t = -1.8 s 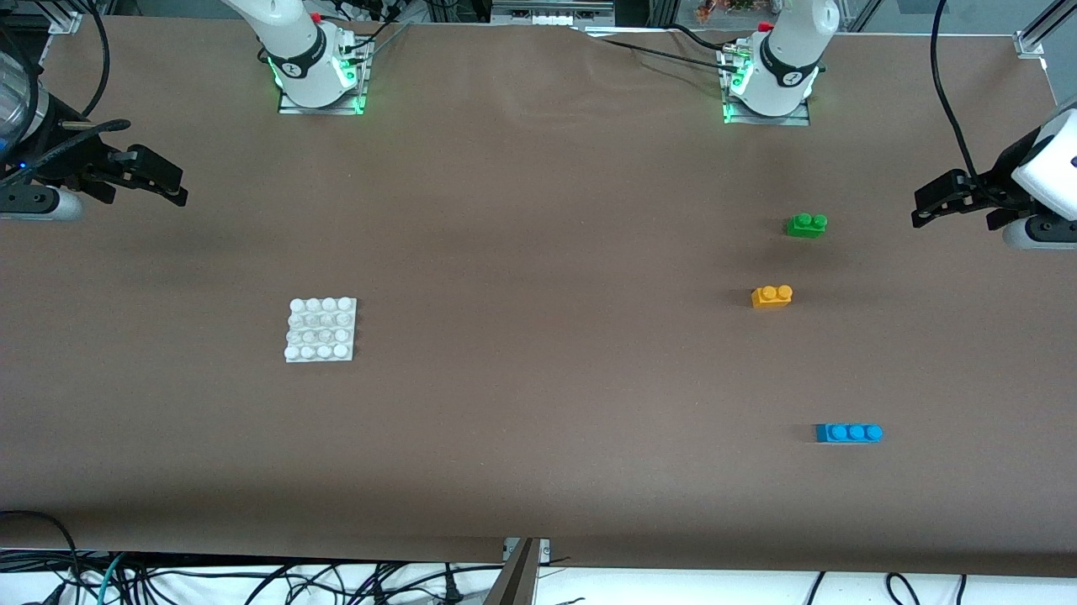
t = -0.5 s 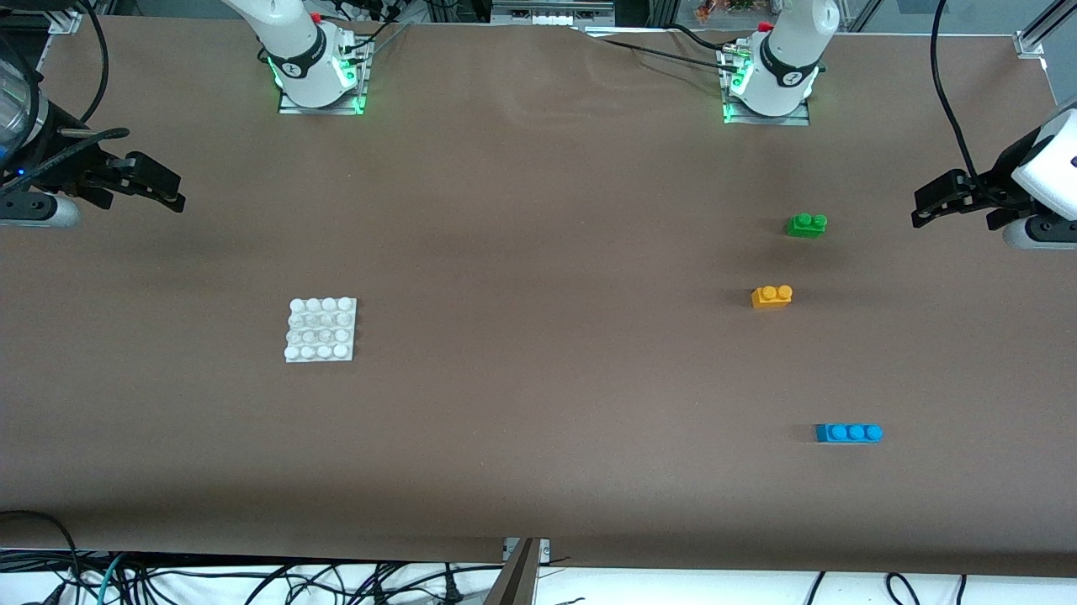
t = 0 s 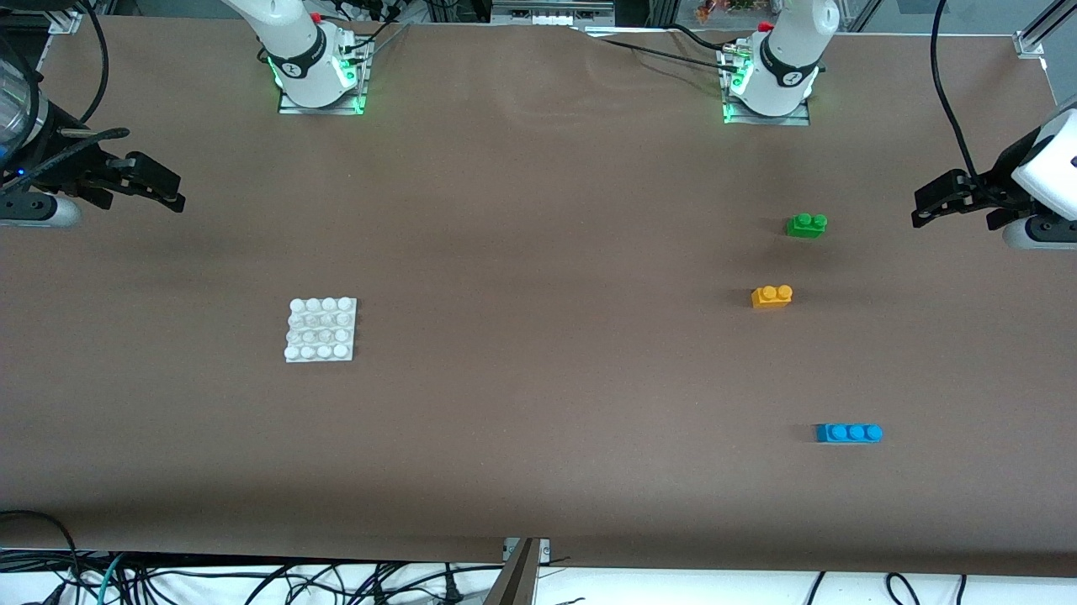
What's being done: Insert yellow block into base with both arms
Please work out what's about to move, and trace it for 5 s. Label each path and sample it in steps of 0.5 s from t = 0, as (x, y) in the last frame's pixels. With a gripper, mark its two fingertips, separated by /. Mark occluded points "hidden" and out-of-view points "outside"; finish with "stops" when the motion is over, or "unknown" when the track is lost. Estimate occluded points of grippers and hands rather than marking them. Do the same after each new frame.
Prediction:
robot's right gripper: (113, 203)/(178, 205) (113, 203)/(178, 205) (113, 203)/(178, 205) (113, 203)/(178, 205) (112, 205)/(178, 208) (111, 207)/(176, 210) (121, 211)/(186, 213) (155, 240)/(217, 235) (198, 289)/(254, 285) (243, 314)/(291, 311) (259, 324)/(303, 324)

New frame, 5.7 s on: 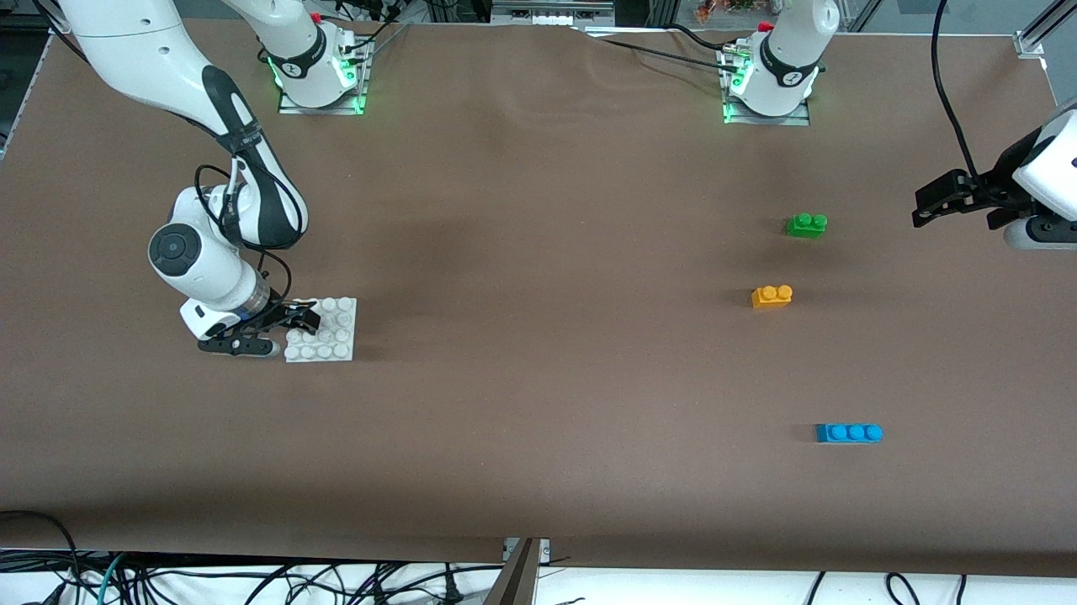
white studded base: (321, 329) (321, 329) (320, 331) (348, 328) (377, 325) (405, 323) (450, 321) (496, 319) (529, 314) (550, 306) (572, 299)
robot's right gripper: (268, 327)/(311, 330) (272, 329)/(313, 332) (277, 331)/(313, 333) (292, 335)/(327, 336) (318, 331)/(352, 333) (371, 321)/(405, 324) (418, 316)/(452, 321) (464, 312)/(497, 320) (502, 308)/(535, 317) (535, 297)/(568, 306) (549, 288)/(582, 296)

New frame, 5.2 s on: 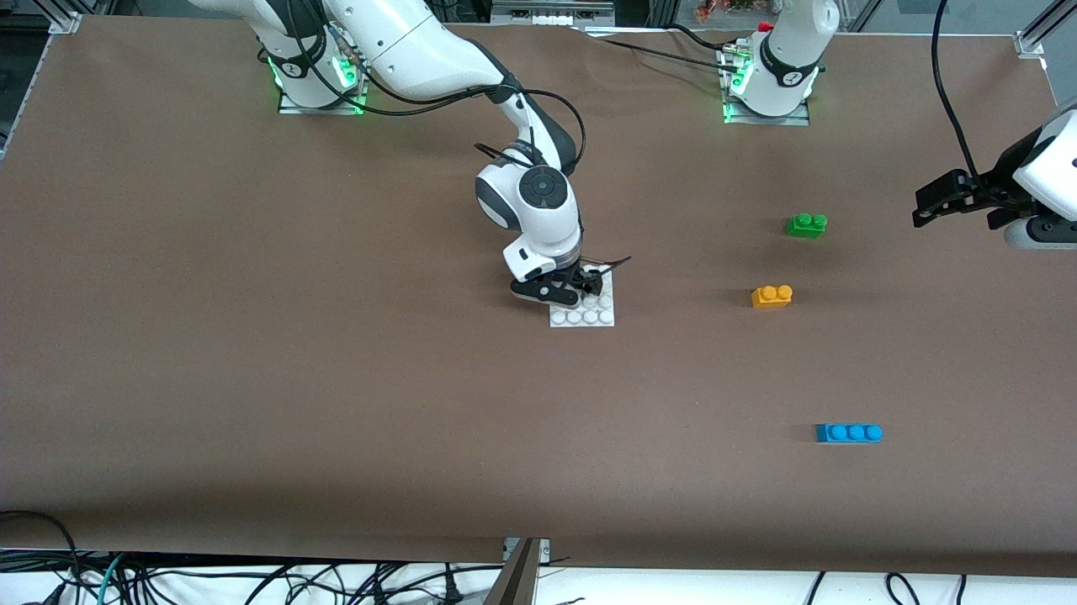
robot's left gripper: (916, 222)/(985, 223) (915, 222)/(984, 223) (882, 227)/(945, 230) (817, 272)/(870, 276) (769, 287)/(816, 289) (763, 294)/(809, 294) (753, 296)/(797, 296) (751, 293)/(794, 293) (753, 295)/(791, 296) (761, 298)/(790, 298) (751, 293)/(784, 294)
robot's right gripper: (549, 289)/(582, 296) (528, 305)/(571, 316) (412, 315)/(464, 324) (228, 252)/(289, 254) (139, 181)/(205, 178) (131, 184)/(197, 183) (128, 184)/(195, 183) (123, 189)/(190, 189) (113, 194)/(179, 197) stops

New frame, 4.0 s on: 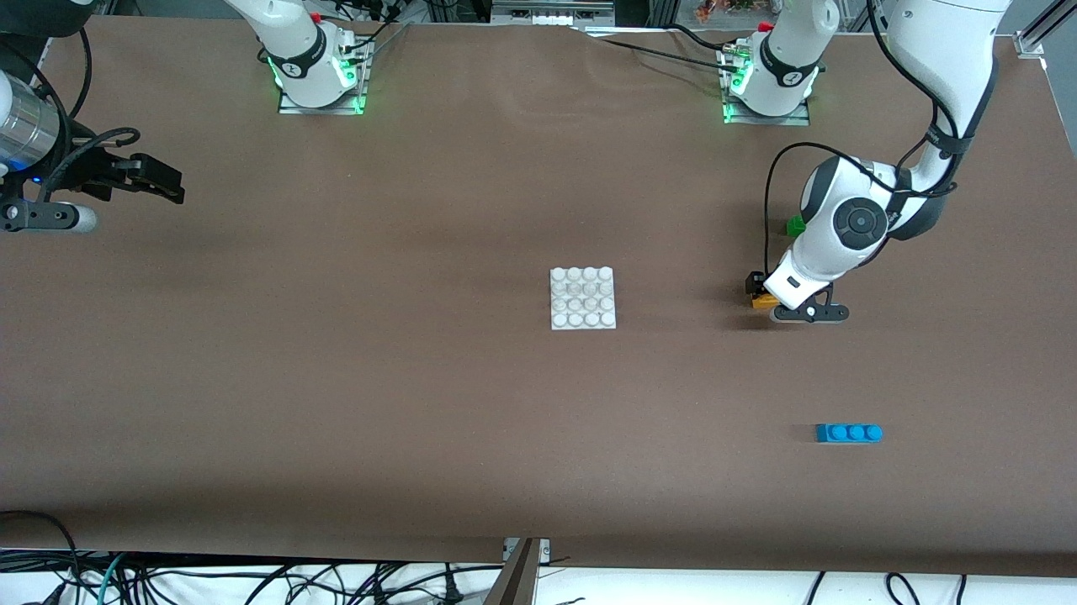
robot's left gripper: (754, 296)/(791, 296) (761, 298)/(790, 298) (749, 293)/(783, 294) (649, 279)/(683, 281) (585, 279)/(617, 282) (576, 277)/(606, 281) (572, 285)/(602, 288) stops
robot's right gripper: (112, 194)/(178, 197) (111, 196)/(177, 199) (112, 197)/(178, 200) (112, 197)/(177, 200) (110, 201)/(176, 204) (107, 209)/(173, 212) (103, 218)/(170, 221) stops

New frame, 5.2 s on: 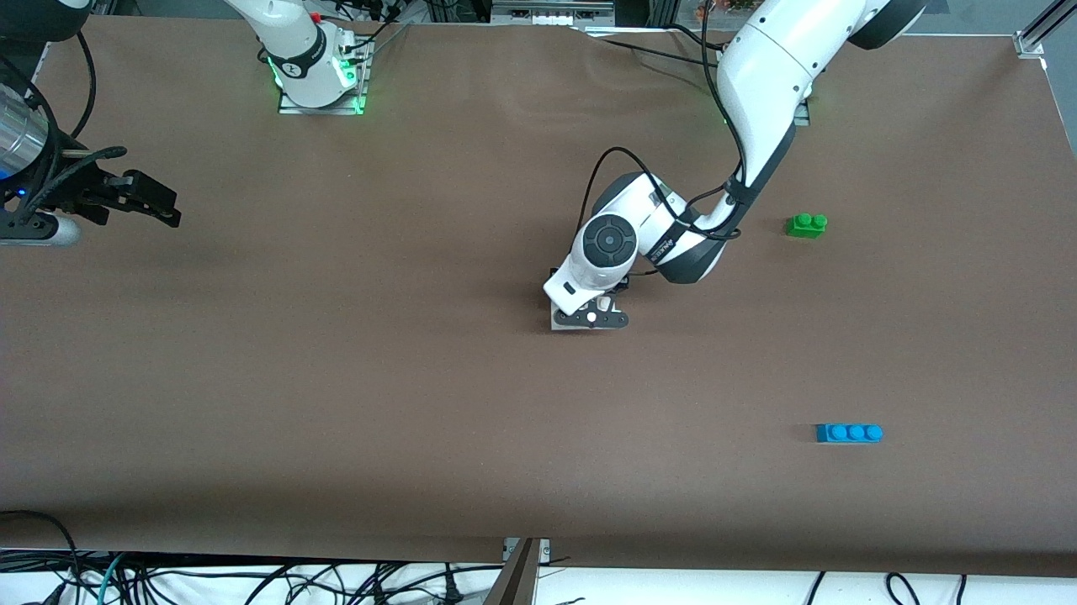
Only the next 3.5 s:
robot's left gripper: (568, 287)/(597, 288) (568, 287)/(597, 288) (563, 284)/(600, 285) (572, 281)/(617, 281) (676, 284)/(732, 275) (826, 269)/(891, 259) (881, 226)/(947, 227) (875, 215)/(941, 215)

